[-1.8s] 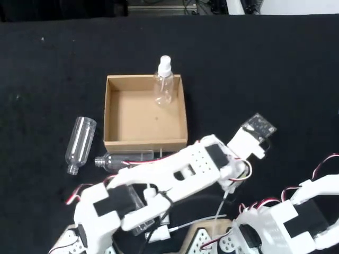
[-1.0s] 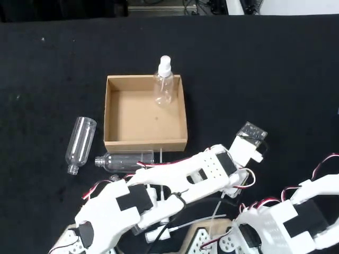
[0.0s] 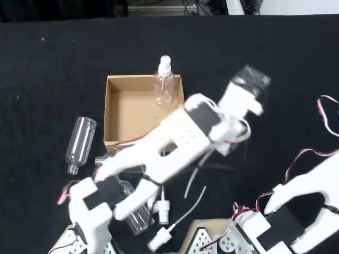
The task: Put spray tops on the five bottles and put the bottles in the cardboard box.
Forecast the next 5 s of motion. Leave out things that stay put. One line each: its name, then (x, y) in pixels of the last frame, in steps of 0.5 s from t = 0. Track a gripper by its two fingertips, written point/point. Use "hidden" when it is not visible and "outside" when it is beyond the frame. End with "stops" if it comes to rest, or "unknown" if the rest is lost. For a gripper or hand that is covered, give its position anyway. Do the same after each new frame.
white spray top: (209, 155) (174, 63) (162, 49) (151, 34) (146, 26) (152, 27) (159, 49) (167, 76) (171, 93) (161, 80) (138, 74)
clear plastic bottle: hidden hidden hidden hidden (165, 123) (165, 123) (168, 122) (172, 120) (173, 113) (165, 99) (142, 93)
left gripper: (223, 145)/(211, 138) (189, 62)/(168, 57) (177, 42)/(156, 38) (165, 22)/(143, 19) (161, 12)/(138, 10) (166, 18)/(144, 15) (145, 35)/(120, 34) (116, 53)/(88, 56) (87, 75)/(58, 81) (70, 105)/(52, 114) (76, 119)/(63, 126)
right gripper: outside (313, 83)/(336, 81) (249, 97)/(272, 88) (185, 111)/(207, 96) (147, 118)/(169, 100) (147, 115)/(169, 100) (150, 112)/(173, 98) (154, 108)/(179, 96) (156, 102)/(182, 91) (148, 92)/(173, 83) (126, 86)/(149, 76)

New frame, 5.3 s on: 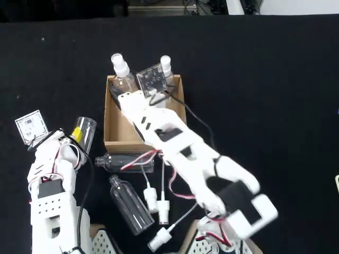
white spray top: (122, 70) (121, 72) (120, 74) (120, 75) (121, 76) (121, 77) (121, 78) (125, 76) (115, 82) (116, 83) (118, 83)
clear plastic bottle: (127, 89) (125, 90) (124, 91) (124, 92) (124, 93) (124, 93) (124, 94) (127, 92) (121, 97) stops
left gripper: (79, 126)/(68, 131) (64, 130)/(54, 136) (49, 133)/(40, 140) (43, 134)/(35, 142) stops
right gripper: (110, 81)/(132, 71) (109, 81)/(130, 72) (108, 81)/(128, 72) (107, 81)/(128, 72) (107, 80)/(128, 72) (108, 80)/(129, 73) (108, 80)/(129, 75) (110, 81)/(132, 72) (103, 88)/(122, 75) (103, 89)/(126, 73) (104, 89)/(133, 72)

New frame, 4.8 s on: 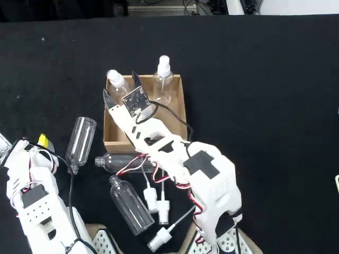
white spray top: (118, 83) (118, 83) (118, 83) (118, 84) (119, 84) (118, 84) (118, 83) (118, 82) (117, 79) (115, 76) (113, 70)
clear plastic bottle: (122, 98) (122, 98) (122, 98) (122, 98) (122, 98) (121, 98) (121, 97) (120, 96) (121, 93) (119, 90) (117, 85)
right gripper: (104, 89)/(133, 71) (105, 89)/(133, 73) (107, 89)/(133, 76) (117, 105)/(138, 94) (124, 116)/(137, 109) (123, 118)/(133, 113) (121, 116)/(130, 112) (118, 114)/(127, 111) (119, 107)/(127, 105) (118, 104)/(125, 101) (115, 98)/(123, 95)

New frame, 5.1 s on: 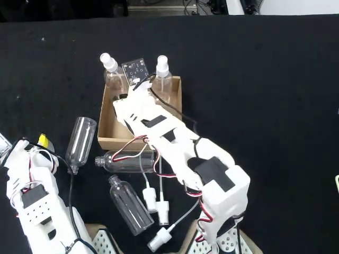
clear plastic bottle: (81, 144) (81, 144) (81, 144) (81, 144) (81, 144) (81, 144) (81, 144) (81, 144) (81, 144) (78, 139) (77, 129)
left gripper: (42, 134)/(34, 142) (42, 134)/(34, 142) (42, 134)/(34, 142) (42, 134)/(34, 142) (42, 134)/(34, 142) (42, 134)/(34, 142) (56, 137)/(43, 141) (74, 140)/(55, 139) (92, 144)/(66, 138) (87, 138)/(69, 132) (86, 130)/(69, 123)
right gripper: (115, 96)/(122, 94) (119, 102)/(127, 100) (157, 113)/(166, 111) (173, 121)/(182, 119) (177, 121)/(186, 119) (182, 120)/(191, 118) (191, 120)/(200, 117) (201, 119)/(210, 117) (211, 118)/(220, 117) stops

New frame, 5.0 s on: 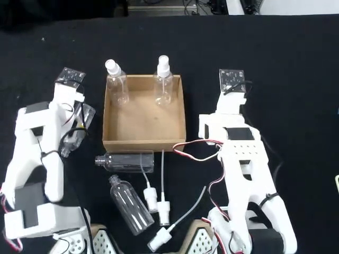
clear plastic bottle: (77, 129) (65, 132) (52, 135) (39, 139) (29, 149) (19, 160) (11, 169) (12, 171) (12, 170) stops
left gripper: (86, 130)/(69, 123) (76, 131)/(57, 125) (65, 132)/(46, 127) (55, 133)/(34, 129) outside outside outside outside (22, 178)/(6, 160) (26, 176)/(10, 157) (29, 170)/(11, 154)

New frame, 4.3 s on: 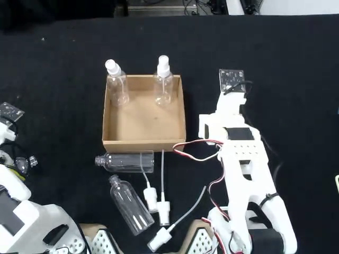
clear plastic bottle: (12, 170) (12, 168) (13, 167) (13, 166) (14, 166) (15, 167) (16, 166) (21, 157) (25, 148) (27, 142) (26, 139)
left gripper: (25, 178)/(10, 159) (28, 173)/(10, 156) (30, 167)/(11, 152) (32, 164)/(12, 150) (33, 168)/(12, 152) (34, 173)/(12, 154) (35, 173)/(12, 154) (34, 152)/(13, 146) (33, 131)/(14, 138) (33, 120)/(13, 135) (33, 123)/(9, 139)

